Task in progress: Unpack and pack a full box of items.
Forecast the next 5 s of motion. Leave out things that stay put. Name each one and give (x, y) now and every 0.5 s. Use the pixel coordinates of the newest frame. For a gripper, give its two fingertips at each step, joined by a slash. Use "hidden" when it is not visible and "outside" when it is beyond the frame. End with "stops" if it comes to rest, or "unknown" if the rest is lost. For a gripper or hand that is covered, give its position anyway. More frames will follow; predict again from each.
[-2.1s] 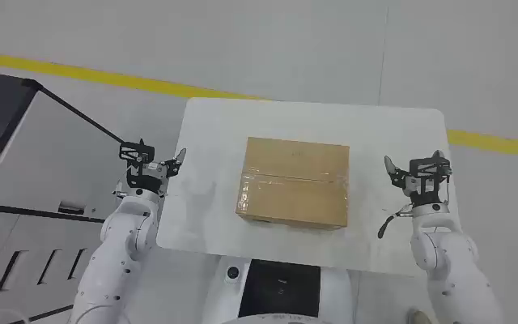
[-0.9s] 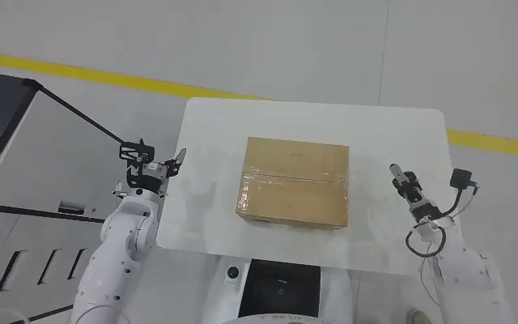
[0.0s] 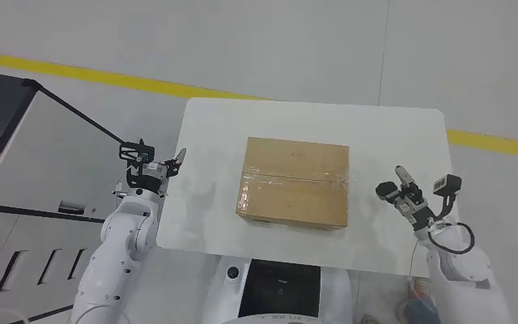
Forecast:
clear packing tape strip: (295, 177) (295, 177) (295, 177) (293, 177) (285, 171) (267, 158) (252, 152) (249, 151) (249, 151) (233, 146) (216, 146)
robot's right gripper: (400, 165)/(380, 184) (370, 174)/(362, 186) (351, 176)/(352, 181) (348, 178)/(348, 178) (328, 165)/(328, 165) (289, 134)/(290, 134) (252, 118)/(252, 118) (252, 118)/(252, 118) (252, 118)/(252, 118) (244, 130)/(244, 130) (219, 129)/(220, 129)

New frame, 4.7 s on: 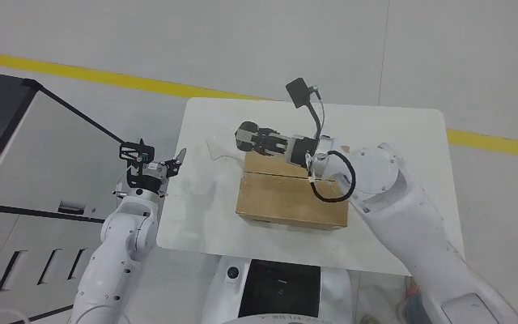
clear packing tape strip: (221, 148) (213, 145) (212, 148) (207, 149) (189, 146) (187, 154) (197, 182) (200, 183) (204, 185) stops
robot's left gripper: (140, 140)/(190, 150) (140, 140)/(190, 150) (122, 134)/(175, 142) (124, 134)/(175, 142) (120, 137)/(171, 143) (140, 141)/(188, 153) (138, 139)/(186, 150) (151, 131)/(198, 143) (159, 126)/(205, 139) stops
robot's right gripper: (233, 133)/(233, 133) (210, 122)/(210, 122) (187, 114)/(187, 114) (179, 122)/(180, 122) (156, 118)/(156, 118) (136, 115)/(167, 116) (136, 110)/(177, 114) (225, 77)/(245, 80) (304, 111)/(313, 116) stops

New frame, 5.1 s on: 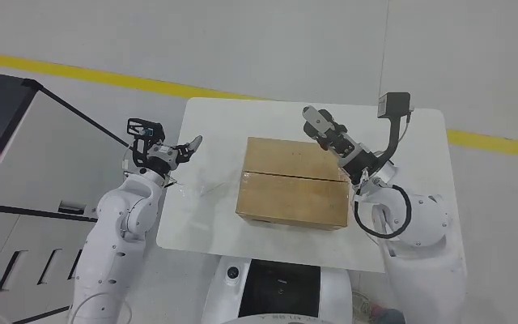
robot's left gripper: (159, 126)/(205, 139) (159, 126)/(205, 139) (159, 126)/(205, 139) (164, 126)/(202, 136) (181, 127)/(217, 140) (185, 133)/(217, 147) (189, 158)/(203, 152) (193, 161)/(200, 149) (198, 165)/(190, 144) stops
robot's right gripper: (306, 110)/(310, 117) (306, 109)/(310, 117) (306, 109)/(310, 117) (301, 106)/(305, 111) (384, 118)/(376, 127) (372, 149)/(366, 163) (366, 149)/(357, 169) (382, 144)/(367, 167) (398, 154)/(375, 175) (396, 150)/(374, 173) (372, 157)/(357, 177)

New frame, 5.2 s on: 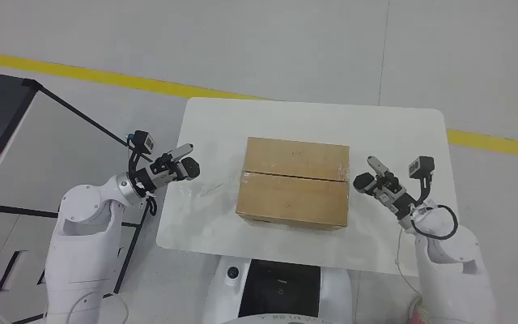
brown cardboard box: (293, 183) (293, 182) (294, 180) (294, 173) stops
robot's right gripper: (371, 156)/(357, 177) (362, 151)/(348, 173) (369, 127)/(344, 152) (360, 97)/(336, 123) (342, 94)/(330, 124) (352, 87)/(335, 118) (412, 111)/(370, 134) (387, 163)/(359, 179) (384, 158)/(357, 174) (371, 163)/(348, 180) (371, 186)/(337, 201)

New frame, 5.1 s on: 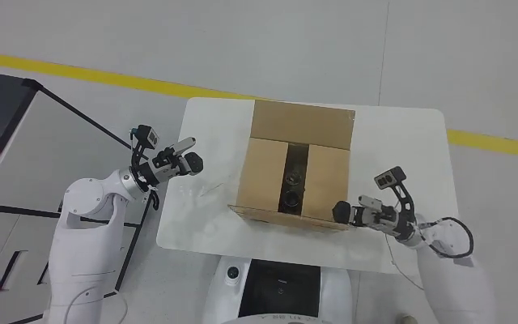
robot's left gripper: (201, 160)/(192, 137) (192, 155)/(179, 130) (195, 156)/(184, 130) (196, 155)/(187, 131) (253, 169)/(243, 133) (267, 168)/(270, 144) (286, 163)/(299, 141) (296, 169)/(322, 161) (310, 173)/(336, 163) (351, 185)/(376, 169) (361, 204)/(389, 190)
robot's right gripper: (363, 198)/(332, 211) (332, 245)/(321, 245) (317, 257)/(322, 244) (365, 224)/(337, 225) (484, 174)/(410, 183) (481, 172)/(408, 182) (474, 171)/(404, 183) (469, 169)/(402, 182) (474, 172)/(406, 184) (499, 174)/(424, 182) (481, 177)/(413, 188)

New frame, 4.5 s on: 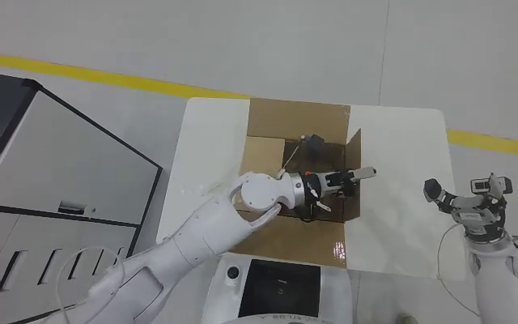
robot's left gripper: (351, 185)/(376, 169) (361, 204)/(389, 190) (349, 181)/(370, 159) (299, 150)/(308, 122) (267, 149)/(271, 121) (242, 147)/(242, 120) (230, 147)/(221, 121) (213, 143)/(211, 120) (196, 154)/(194, 131) (208, 161)/(186, 143) (230, 184)/(223, 172)
robot's right gripper: (499, 174)/(424, 182) (481, 177)/(413, 188) (409, 177)/(373, 197) (375, 175)/(351, 198) (374, 168)/(349, 191) (383, 135)/(351, 152) (294, 144)/(299, 162) (273, 160)/(286, 175) (250, 161)/(265, 172) (244, 139)/(248, 153) (225, 140)/(234, 155)

